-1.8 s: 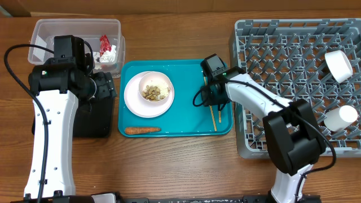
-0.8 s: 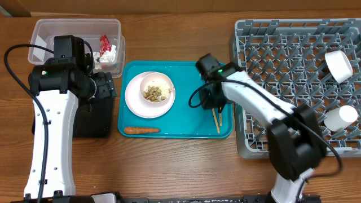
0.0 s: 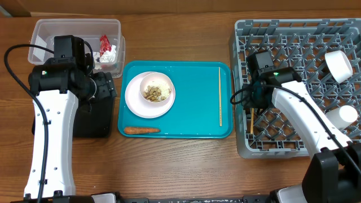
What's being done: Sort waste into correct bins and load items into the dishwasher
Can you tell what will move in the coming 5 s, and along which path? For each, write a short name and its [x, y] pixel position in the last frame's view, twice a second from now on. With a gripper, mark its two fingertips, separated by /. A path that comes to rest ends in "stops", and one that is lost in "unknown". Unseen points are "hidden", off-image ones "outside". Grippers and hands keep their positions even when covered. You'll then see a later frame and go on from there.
wooden chopstick: [220, 96] [220, 96] [220, 96] [220, 96] [217, 97] [216, 101] [258, 84] [250, 101] stops
robot's left gripper: [90, 99]/[113, 91] [90, 99]/[113, 91] [90, 99]/[113, 91] [89, 99]/[113, 91] [90, 99]/[113, 91] [90, 99]/[113, 91] [90, 99]/[113, 91] [90, 99]/[113, 91] [98, 92]/[121, 85] [153, 81]/[174, 82] [164, 93]/[177, 96]
robot's right gripper: [254, 103]/[256, 103] [237, 80]/[247, 80] [211, 93]/[222, 92] [215, 102]/[226, 101] [218, 104]/[221, 104] [219, 107]/[220, 107] [258, 86]/[258, 86] [253, 102]/[259, 101] [254, 97]/[269, 97] [263, 99]/[293, 103] [262, 99]/[292, 103]

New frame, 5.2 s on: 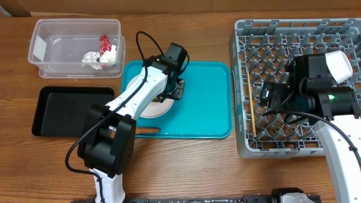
small pink bowl: [156, 88] [155, 91] [152, 94] [124, 95] [105, 100] [93, 103] [92, 98] [93, 94] [91, 95] [89, 94] [88, 94]
rice and nut scraps: [156, 92] [155, 95] [152, 99] [123, 101] [103, 106] [88, 110] [87, 112] [87, 116] stops
robot's left gripper: [166, 93]/[175, 94] [168, 95]/[172, 96] [164, 98]/[164, 98] [142, 93]/[142, 93] [109, 90]/[109, 90] [97, 95]/[97, 95] [89, 88]/[89, 87] [89, 86]/[89, 86] [82, 87]/[82, 87] [81, 87]/[81, 87] [79, 86]/[79, 86]

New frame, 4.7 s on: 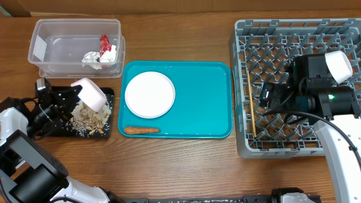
small pink bowl: [89, 94] [88, 94] [125, 86] [156, 84] [176, 87] [196, 89] [191, 92] [195, 92] [200, 90] [265, 34] [347, 34]
robot's left gripper: [81, 87]/[81, 87] [80, 86]/[79, 86] [120, 83]/[120, 83] [195, 92]/[195, 92] [196, 98]/[204, 101] [149, 82]/[168, 83] [104, 90]/[125, 83] [103, 90]/[126, 83] [103, 90]/[127, 83] [103, 89]/[127, 81] [102, 88]/[127, 80]
robot's right gripper: [262, 100]/[292, 104] [262, 100]/[292, 104] [262, 100]/[292, 104] [262, 100]/[292, 105] [262, 100]/[292, 105] [246, 81]/[275, 83] [203, 96]/[223, 93] [208, 101]/[211, 101] [219, 92]/[219, 92] [296, 46]/[296, 46] [360, 53]/[360, 53]

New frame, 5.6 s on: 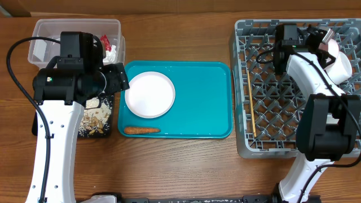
small pink bowl: [328, 51] [318, 52] hidden hidden [292, 63] stops
pale pink plate: [150, 95] [150, 95] [150, 95] [150, 95] [150, 95] [152, 97] [154, 102] [180, 84] [233, 39] [283, 27] [278, 43]
robot's left gripper: [102, 86]/[127, 78] [102, 86]/[127, 78] [102, 86]/[127, 78] [101, 89]/[127, 81] [102, 92]/[129, 84] stops
robot's right gripper: [335, 62]/[335, 62] [321, 66]/[322, 66] [293, 78]/[320, 82] [268, 66]/[300, 71] [193, 80]/[218, 74] [168, 99]/[183, 94] [180, 100]/[182, 99] [207, 88]/[208, 88] [267, 45]/[267, 45] [307, 47]/[307, 47] [296, 58]/[296, 58]

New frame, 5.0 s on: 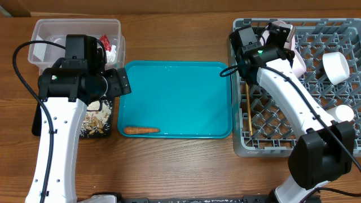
pale pink plate: [278, 44] [272, 46] [257, 52] [248, 53] stops
orange carrot: [142, 130] [142, 130] [142, 130] [142, 130] [142, 130] [142, 130] [142, 130] [142, 130] [141, 130] [143, 127] [152, 113]
robot's left gripper: [100, 93]/[127, 84] [100, 92]/[127, 84] [100, 92]/[127, 84] [100, 93]/[127, 84] [102, 112]/[131, 99] [126, 134]/[147, 116] [136, 131]/[155, 113] [136, 134]/[154, 115] [134, 134]/[152, 115] [134, 134]/[152, 115] [139, 126]/[152, 112]
robot's right gripper: [295, 58]/[296, 58] [288, 61]/[288, 61] [258, 69]/[263, 69] [237, 73]/[256, 74] [215, 98]/[236, 91] [248, 86]/[270, 87] stops

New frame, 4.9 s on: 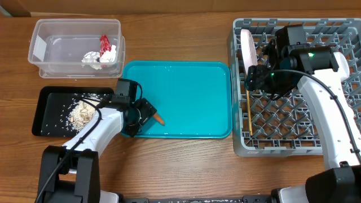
orange carrot: [152, 113] [151, 113] [152, 113] [152, 113] [151, 113] [132, 109] [109, 104] [94, 105] [86, 103] hidden hidden
robot's left gripper: [138, 127]/[152, 112] [140, 120]/[153, 106] [143, 117]/[154, 105] [147, 114]/[153, 108] [147, 113]/[151, 110] [138, 115]/[141, 112] [97, 104]/[100, 101] [82, 107]/[84, 103] [81, 111]/[88, 100] [103, 90]/[121, 80] [110, 133]/[139, 126]
robot's right gripper: [247, 88]/[268, 89] [247, 88]/[268, 89] [247, 88]/[268, 89] [247, 87]/[268, 89] [247, 87]/[268, 89] [247, 87]/[268, 89] [248, 89]/[270, 90] [248, 89]/[270, 90] [248, 89]/[270, 90] [235, 78]/[259, 79] [241, 93]/[270, 94]

